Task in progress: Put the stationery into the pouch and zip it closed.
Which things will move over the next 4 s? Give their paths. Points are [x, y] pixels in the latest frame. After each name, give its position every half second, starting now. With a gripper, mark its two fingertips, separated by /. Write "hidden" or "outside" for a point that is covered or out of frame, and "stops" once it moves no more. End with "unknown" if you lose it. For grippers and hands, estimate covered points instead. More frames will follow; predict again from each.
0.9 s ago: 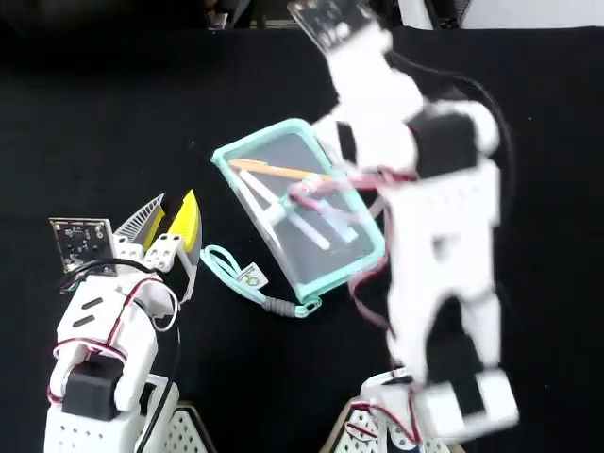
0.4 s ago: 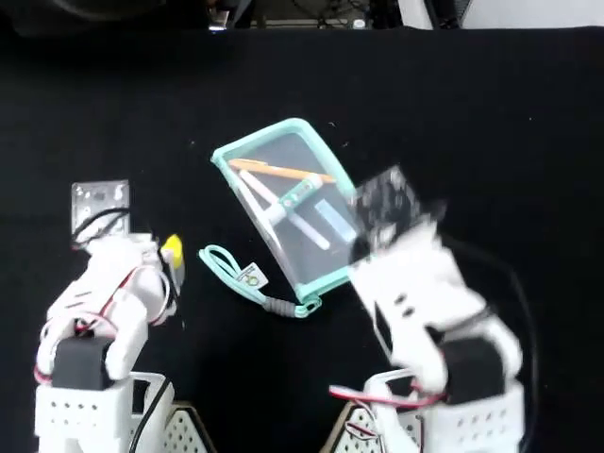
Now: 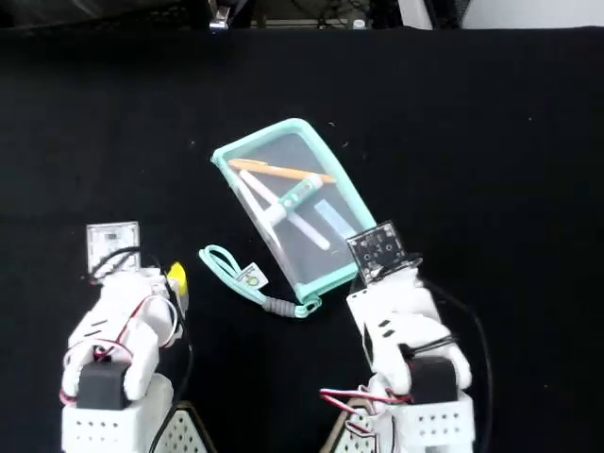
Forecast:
left gripper: [177, 262]/[166, 262] [183, 288]/[172, 287] [183, 300]/[172, 298] [183, 305]/[172, 302] stops
right gripper: [378, 291]/[366, 295] [378, 305]/[366, 308] [384, 307]/[372, 308] stops

